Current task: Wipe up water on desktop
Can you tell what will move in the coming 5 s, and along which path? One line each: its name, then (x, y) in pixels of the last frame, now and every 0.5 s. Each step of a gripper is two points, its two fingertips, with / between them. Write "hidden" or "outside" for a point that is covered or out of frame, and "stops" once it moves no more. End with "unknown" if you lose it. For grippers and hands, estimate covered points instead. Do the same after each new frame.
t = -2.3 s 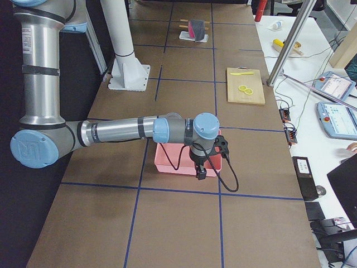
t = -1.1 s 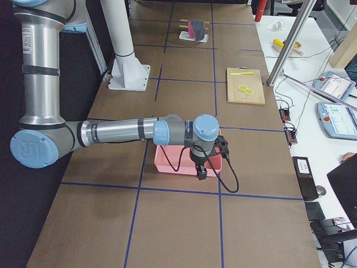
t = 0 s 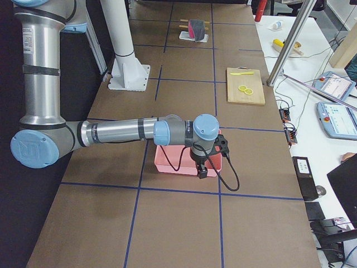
grey and pink cloth: (196, 30) (196, 30) (196, 30) (196, 30) (196, 30) (196, 30) (196, 30) (196, 39) (196, 48) (195, 57) (198, 63)
robot's left gripper: outside (200, 0)/(197, 4) (197, 11)/(194, 16) (199, 18)/(196, 23) (198, 20)/(196, 24) (197, 22)/(197, 24) (197, 22)/(197, 22) (200, 22)/(200, 22) (194, 40)/(194, 41) (195, 51)/(195, 51) (200, 56)/(200, 56)
robot's right gripper: (193, 156)/(199, 174) (192, 153)/(198, 171) (193, 151)/(199, 169) (193, 151)/(199, 168) (192, 151)/(199, 168) (192, 151)/(199, 168) (192, 151)/(199, 168) (197, 143)/(203, 160) (200, 121)/(207, 135) (200, 95)/(205, 108) (197, 73)/(202, 86)

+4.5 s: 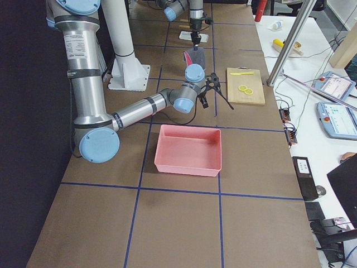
grey and pink cloth: (195, 58) (199, 63) (202, 68) (202, 68) (202, 69) (202, 70) (202, 72) (200, 75) (196, 80) (192, 93) (188, 107)
robot's left gripper: (195, 51)/(195, 51) (200, 56)/(201, 56) (202, 59)/(202, 59) (202, 60)/(202, 60) (202, 60)/(202, 60) (201, 59)/(201, 59) (200, 59)/(201, 59) (199, 59)/(203, 59) (197, 56)/(203, 56) (198, 49)/(204, 48) (203, 43)/(209, 42)
robot's right gripper: (200, 92)/(205, 106) (196, 72)/(202, 84) (191, 62)/(197, 74) (187, 61)/(193, 71) (190, 61)/(196, 72) (191, 62)/(197, 72) (192, 65)/(196, 71) (194, 68)/(195, 69) (194, 69)/(194, 69) (190, 88)/(190, 89) (184, 101)/(184, 102)

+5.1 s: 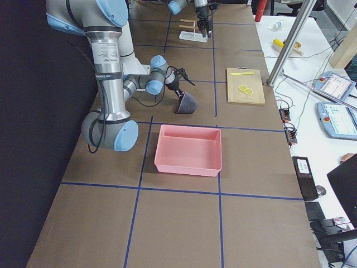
grey and pink cloth: (187, 103) (188, 99) (187, 96) (186, 95) (184, 95) (187, 92) (190, 101) (188, 101) (190, 95) (193, 87) (196, 90)
robot's left gripper: (204, 40)/(209, 40) (206, 26)/(209, 28) (207, 13)/(208, 18) (207, 6)/(207, 12) (206, 4)/(206, 10) (205, 3)/(204, 9) stops
robot's right gripper: (183, 98)/(183, 99) (180, 85)/(180, 86) (182, 99)/(182, 99) (181, 111)/(181, 111) (180, 92)/(180, 93) (182, 82)/(183, 82) (183, 102)/(183, 102) (183, 103)/(183, 104) (183, 85)/(184, 86) (189, 71)/(189, 72) (195, 83)/(195, 83)

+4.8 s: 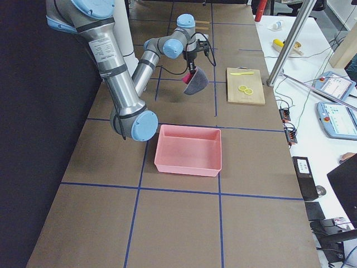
grey and pink cloth: (196, 82) (195, 106) (194, 130) (192, 146) (190, 151) stops
robot's left gripper: (204, 1)/(203, 7) (204, 1)/(203, 8) (204, 1)/(203, 8) (204, 1)/(203, 8) outside/(203, 6) outside outside outside stops
robot's right gripper: (193, 76)/(193, 76) (193, 104)/(193, 104) (190, 128)/(190, 128) (189, 135)/(190, 138) (191, 123)/(194, 136) (198, 130)/(202, 146) (194, 151)/(198, 170) (188, 159)/(191, 178) (185, 161)/(189, 180) (183, 160)/(186, 179) (185, 158)/(188, 177)

